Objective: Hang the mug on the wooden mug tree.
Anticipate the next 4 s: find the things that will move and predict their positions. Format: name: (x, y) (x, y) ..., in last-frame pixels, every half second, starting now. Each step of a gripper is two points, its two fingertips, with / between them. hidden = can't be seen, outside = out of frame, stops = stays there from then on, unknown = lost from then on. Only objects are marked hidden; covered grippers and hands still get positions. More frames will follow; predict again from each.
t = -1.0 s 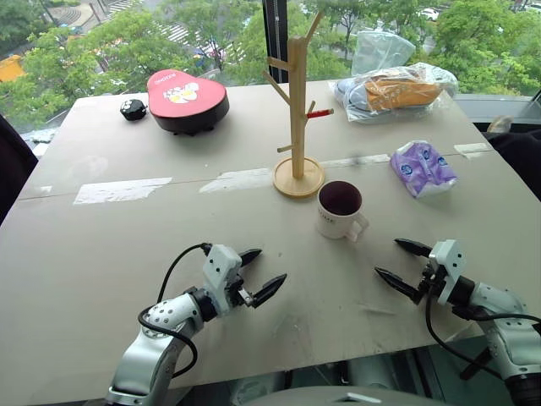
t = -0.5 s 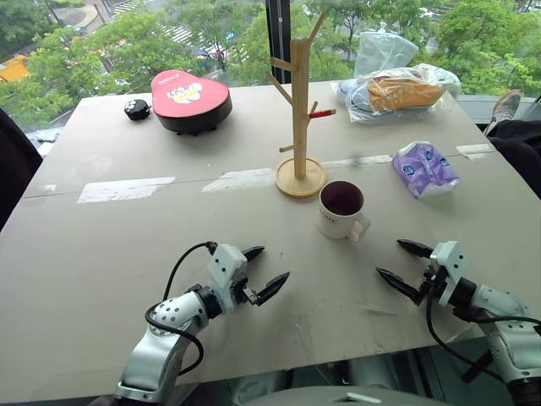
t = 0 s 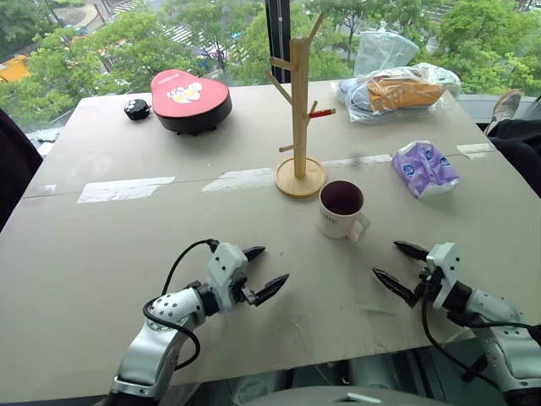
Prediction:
cream mug with dark interior: (341, 211) (341, 211) (342, 211) (349, 217) (344, 176) (339, 136) (326, 120) (324, 124) (309, 139)
left gripper: (265, 248)/(289, 274) (292, 228)/(309, 267) (292, 221)/(310, 259) (288, 202)/(311, 236) (281, 176)/(312, 202) (275, 149)/(313, 168) (272, 145)/(312, 162) stops
right gripper: (393, 242)/(372, 268) (377, 223)/(350, 240) (364, 223)/(354, 230) (359, 194)/(353, 199) (354, 146)/(350, 152) (349, 98)/(347, 104) (334, 82)/(333, 88) (331, 87)/(330, 93) (326, 63)/(320, 112)

